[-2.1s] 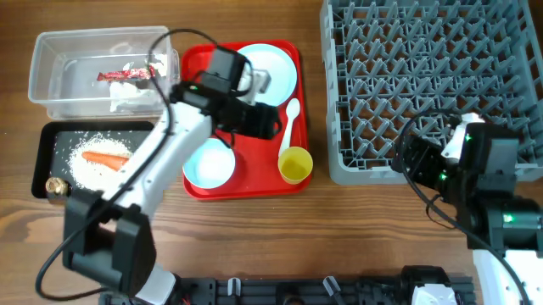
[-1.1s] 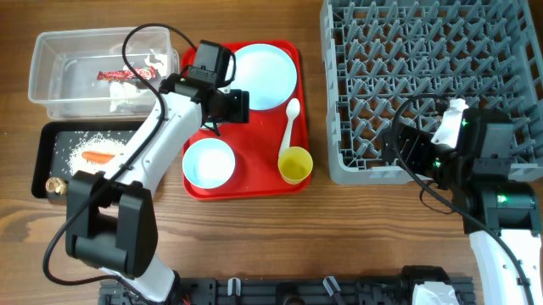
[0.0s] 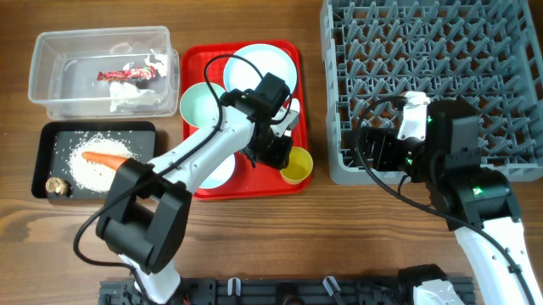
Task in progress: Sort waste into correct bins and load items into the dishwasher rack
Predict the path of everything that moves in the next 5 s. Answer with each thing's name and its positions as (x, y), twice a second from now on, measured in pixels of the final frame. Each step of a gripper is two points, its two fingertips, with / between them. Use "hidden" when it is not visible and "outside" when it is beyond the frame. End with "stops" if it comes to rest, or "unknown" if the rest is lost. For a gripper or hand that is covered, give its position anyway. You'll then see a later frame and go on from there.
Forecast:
yellow cup: (295, 164) (287, 135) (284, 96) (287, 88) (293, 90) (332, 73) (375, 76) (376, 98) (360, 120) (355, 127) (355, 127)
robot's left gripper: (274, 160)/(287, 165) (276, 159)/(276, 159) (273, 84)/(273, 84) (278, 88)/(277, 88) (285, 92)/(285, 92) (285, 90)/(285, 90) (262, 91)/(271, 89) (242, 94)/(256, 91) (241, 94)/(256, 92) (228, 95)/(249, 91) (113, 100)/(153, 80)
robot's right gripper: (348, 135)/(388, 136) (348, 133)/(388, 134) (321, 113)/(350, 89) (304, 111)/(313, 73) (295, 109)/(298, 83) (343, 79)/(353, 64) (374, 80)/(399, 84) (362, 115)/(390, 117) (345, 119)/(386, 121) (316, 80)/(356, 77) (235, 84)/(264, 80)

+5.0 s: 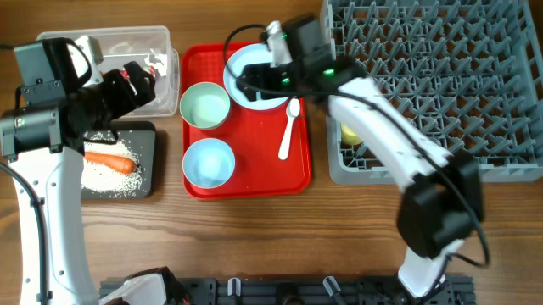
pale green bowl: (204, 106) (210, 109) (222, 116) (250, 76) (278, 36) (324, 6) (389, 15) (372, 26) (357, 45) (352, 53) (350, 53)
light blue plate: (260, 77) (260, 77) (260, 77) (263, 73) (265, 69) (266, 66) (266, 66) (266, 66) (266, 66) (264, 70) (261, 74)
robot's right gripper: (235, 84)/(264, 80) (209, 114)/(232, 113) (216, 100)/(244, 99) (244, 114)/(252, 114) (267, 88)/(268, 88) outside outside (374, 6)/(375, 6) (328, 30)/(338, 1) (299, 38)/(328, 12) (231, 119)/(258, 109)

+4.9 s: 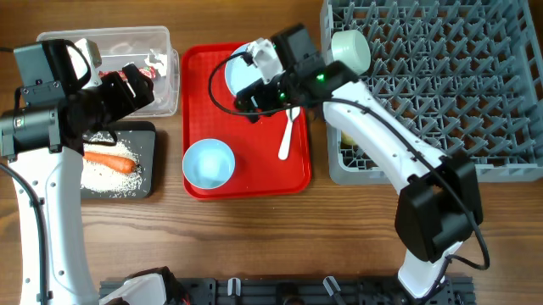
light blue bowl: (209, 164) (209, 164) (217, 154) hidden hidden (426, 25) (399, 45) (392, 48) stops
robot's right gripper: (234, 108)/(264, 89) (229, 150)/(243, 148) (240, 153)/(241, 152) (371, 35)/(372, 36) (474, 0)/outside (437, 13)/(437, 13) (379, 31)/(398, 9) outside (221, 103)/(261, 87) (244, 80)/(282, 86) (267, 96)/(287, 105)

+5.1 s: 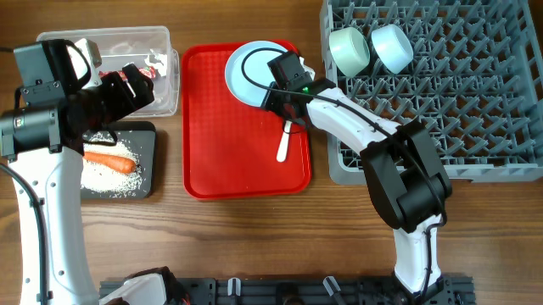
light blue plate: (261, 74) (255, 80) (249, 88) (338, 36) (424, 53) (414, 75) (416, 93) (412, 108) stops
robot's right gripper: (269, 100)/(289, 109) (274, 102)/(278, 104) (270, 107)/(270, 107) (426, 49)/(427, 50) (455, 63)/(456, 63) (450, 71)/(450, 71) (437, 81)/(439, 81) (377, 48)/(431, 43) (251, 113)/(282, 112) (274, 133)/(289, 134) (290, 120)/(291, 121)

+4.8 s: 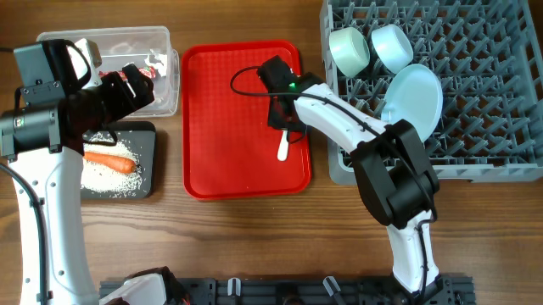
white plastic spoon: (286, 130) (284, 129) (371, 86) (367, 88) stops
robot's left gripper: (110, 104)/(150, 83) (110, 104)/(150, 83) (110, 104)/(150, 83) (110, 104)/(150, 83) (110, 104)/(150, 83) (110, 104)/(150, 83) (109, 104)/(150, 83) (109, 104)/(150, 83) (109, 104)/(150, 83) (109, 104)/(150, 83) (130, 106)/(174, 102)
robot's right gripper: (286, 122)/(292, 122) (285, 123)/(286, 123) (366, 67)/(368, 66) (374, 90)/(380, 89) (367, 71)/(417, 62) (444, 130)/(521, 120) (424, 127)/(484, 129) (397, 151)/(444, 152) (396, 151)/(438, 155) stops

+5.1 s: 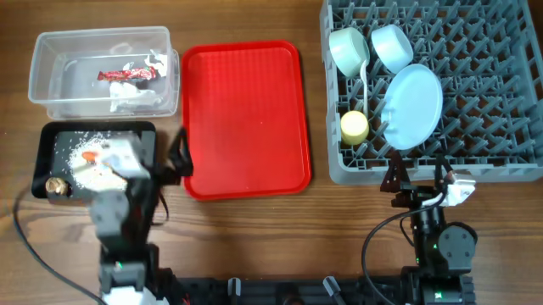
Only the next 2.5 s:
robot's left gripper: (139, 129)/(181, 127) (134, 151)/(177, 151) (143, 160)/(184, 159) stops

